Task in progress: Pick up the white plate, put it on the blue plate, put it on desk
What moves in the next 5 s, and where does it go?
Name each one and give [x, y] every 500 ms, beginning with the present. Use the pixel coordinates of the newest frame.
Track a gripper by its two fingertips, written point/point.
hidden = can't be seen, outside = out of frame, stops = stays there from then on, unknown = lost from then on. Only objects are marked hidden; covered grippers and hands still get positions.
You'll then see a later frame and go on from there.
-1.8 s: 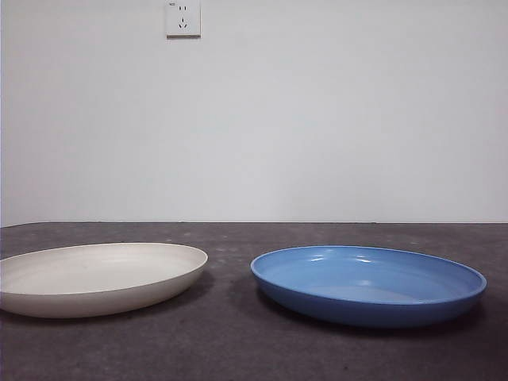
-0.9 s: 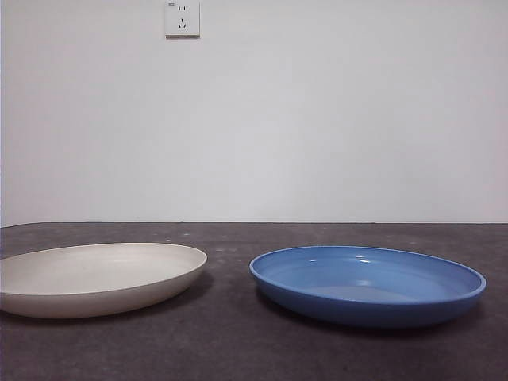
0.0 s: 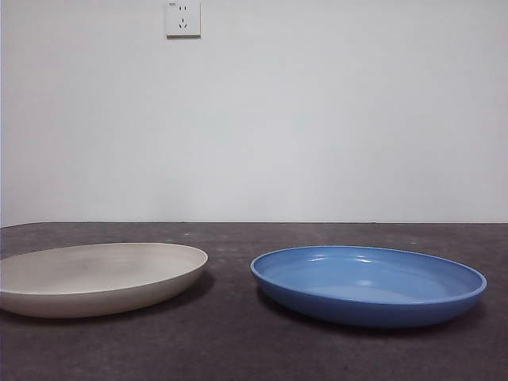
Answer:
white plate: [97, 279] [97, 279] [97, 279] [97, 279] [97, 279] [97, 279] [97, 279] [97, 279] [97, 279] [106, 256] [129, 228]
left gripper: outside outside [48, 26]/[0, 55] outside [56, 109]/[0, 143] [62, 168]/[0, 203] [67, 205]/[0, 242] [70, 224]/[0, 262] [66, 239]/[0, 270] [45, 234]/[10, 250] [43, 219]/[33, 223]

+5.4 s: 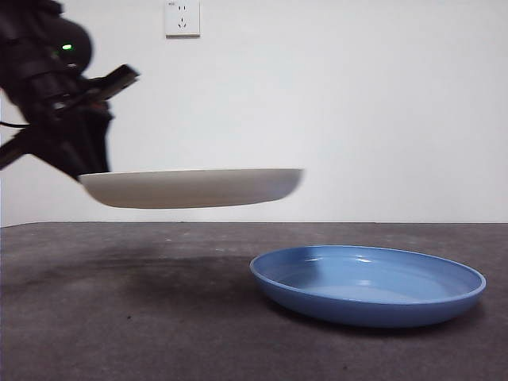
white plate: [191, 187] [290, 198] [346, 233] [361, 253] [368, 261] [365, 267] [355, 268] stops
left gripper: [102, 178]/[91, 184] [188, 189]/[178, 196] [243, 222]/[233, 225] [262, 241]/[251, 242] [268, 250]/[257, 250] [282, 248]/[255, 250] [305, 217]/[244, 238] [309, 165]/[233, 204] [263, 48]/[188, 85] outside outside

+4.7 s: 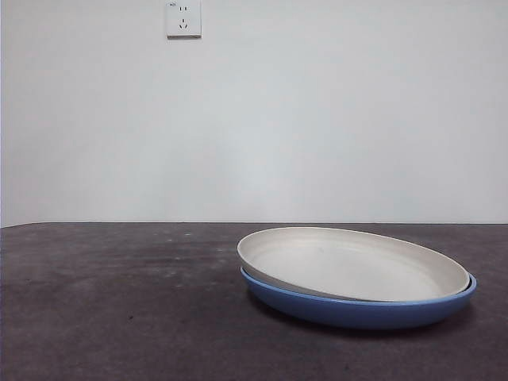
white plate: [353, 269] [353, 269] [353, 269] [353, 269] [353, 269] [353, 269] [353, 269] [348, 270] [351, 257] [299, 228] [245, 219]
blue plate: [358, 288] [358, 288] [358, 288] [358, 288] [358, 288] [358, 288] [358, 288] [352, 289] [355, 274] [302, 245] [247, 236]
right gripper: outside outside outside [448, 87]/[506, 135] [403, 184]/[483, 234] [390, 211]/[468, 259] [381, 235]/[454, 279] [425, 270]/[449, 281] [436, 258]/[450, 260] [387, 232]/[401, 233] [337, 224]/[351, 224]

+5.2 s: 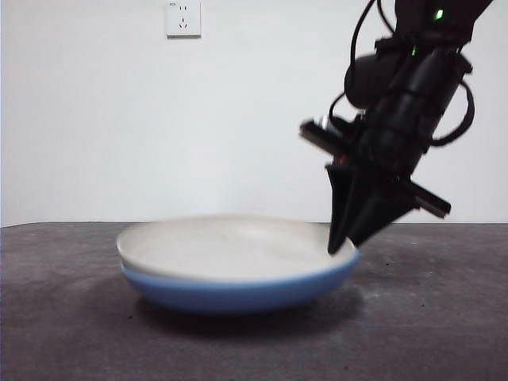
white plate: [237, 253] [245, 272] stops
blue plate: [240, 271] [248, 291] stops
right gripper: [332, 253]/[346, 252] [339, 272]/[354, 271] [327, 228]/[386, 252] [381, 62]/[465, 105] outside outside outside outside outside outside outside

